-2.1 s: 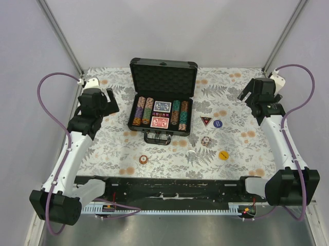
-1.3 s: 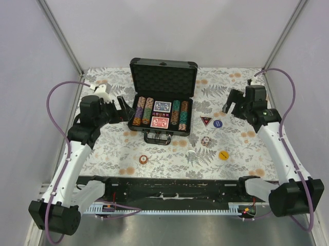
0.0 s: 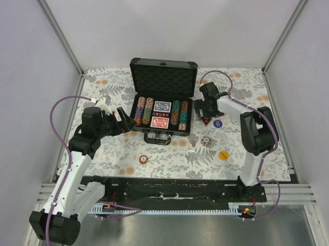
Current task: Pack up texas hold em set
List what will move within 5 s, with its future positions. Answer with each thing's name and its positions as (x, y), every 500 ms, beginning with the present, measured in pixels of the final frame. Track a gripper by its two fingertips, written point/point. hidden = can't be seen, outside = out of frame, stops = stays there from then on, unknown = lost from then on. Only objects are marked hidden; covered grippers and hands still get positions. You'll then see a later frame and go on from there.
red triangular all-in marker: (206, 121) (206, 121) (205, 120) (201, 116) (177, 116) (163, 118) hidden (158, 123) stops
robot's left gripper: (122, 126)/(135, 122) (120, 124)/(134, 121) (119, 122)/(133, 120) (118, 122)/(132, 120) (116, 125)/(130, 122) (113, 128)/(128, 124) (113, 129)/(127, 126) (112, 129)/(127, 126) (118, 135)/(132, 132) (121, 138)/(134, 135) (121, 137)/(134, 134)
robot's right gripper: (200, 119)/(215, 116) (200, 120)/(213, 117) (202, 120)/(212, 118) (202, 109)/(213, 109) (169, 113)/(178, 108) (159, 119)/(164, 110) (154, 126)/(158, 115) (153, 125)/(159, 112) (164, 119)/(177, 110) (189, 144)/(205, 137) (184, 160)/(199, 152)

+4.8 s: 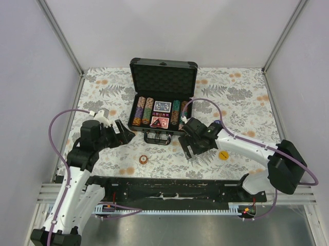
robot's left gripper: (120, 137)/(134, 134) (120, 137)/(133, 134) (120, 137)/(133, 133) (118, 135)/(131, 133) (116, 134)/(129, 132) (115, 134)/(129, 132) stops
robot's right gripper: (188, 156)/(203, 149) (183, 161)/(198, 154) (183, 159)/(193, 155) (173, 138)/(184, 135) (158, 111)/(168, 107) (160, 105)/(169, 102) (158, 106)/(169, 102) (154, 115)/(158, 113) (154, 118)/(157, 117) (155, 119)/(157, 117) (155, 115)/(161, 111)

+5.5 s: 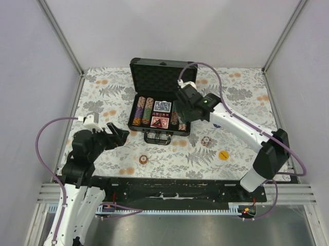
robot's right gripper: (183, 119)/(198, 115) (202, 135)/(220, 133) (197, 135)/(209, 134) (188, 141)/(199, 139) (186, 142)/(196, 140) (189, 142)/(191, 142) (189, 137)/(190, 136) (166, 114)/(168, 114) (160, 112)/(163, 112) (160, 109)/(169, 108) (201, 107)/(215, 109)

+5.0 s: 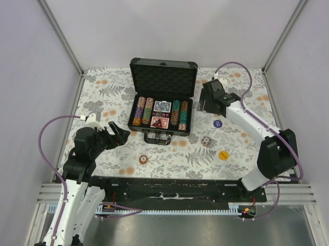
blue small blind button: (218, 124) (218, 124) (218, 124) (218, 124) (216, 124) (208, 121) (195, 123) (181, 126) (167, 130) (163, 129) (161, 127)
robot's left gripper: (115, 135)/(129, 132) (115, 135)/(129, 132) (115, 135)/(129, 132) (115, 135)/(128, 132) (118, 135)/(131, 132) (128, 136)/(139, 133) (146, 137)/(156, 137) (155, 131)/(167, 132) (159, 130)/(165, 130) (160, 129)/(162, 128) (152, 129)/(163, 127)
robot's right gripper: (202, 108)/(216, 110) (212, 121)/(226, 124) (212, 122)/(223, 126) (215, 122)/(223, 125) (215, 122)/(222, 125) (205, 118)/(213, 121) (181, 118)/(189, 121) (166, 123)/(173, 127) (161, 126)/(168, 129) stops

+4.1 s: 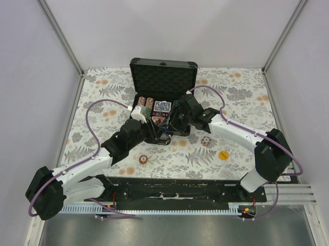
blue small blind button: (165, 130) (163, 128) (160, 126) (158, 125) stops
robot's left gripper: (159, 130)/(164, 129) (161, 128)/(162, 128) (149, 129)/(161, 127) (143, 129)/(155, 127) (140, 131)/(152, 128) (135, 135)/(148, 132) (134, 137)/(147, 134) stops
robot's right gripper: (161, 126)/(167, 130) (160, 126)/(167, 130) (158, 124)/(165, 127) (155, 121)/(163, 123) (155, 122)/(166, 123) (173, 126)/(185, 126) (215, 140)/(229, 145) (219, 154)/(231, 161) (219, 155)/(229, 160) stops

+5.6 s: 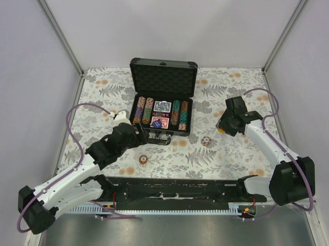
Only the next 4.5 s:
robot's left gripper: (134, 137)/(148, 134) (133, 137)/(147, 133) (130, 137)/(144, 134) (130, 138)/(144, 134) (129, 138)/(143, 134) stops
robot's right gripper: (218, 127)/(225, 132) (177, 107)/(185, 108) (159, 101)/(167, 101) (160, 103)/(168, 102) (159, 104)/(167, 103) (153, 121)/(154, 120) (156, 121)/(157, 120) (153, 120)/(155, 119) (159, 126)/(161, 125) (159, 123)/(162, 122)

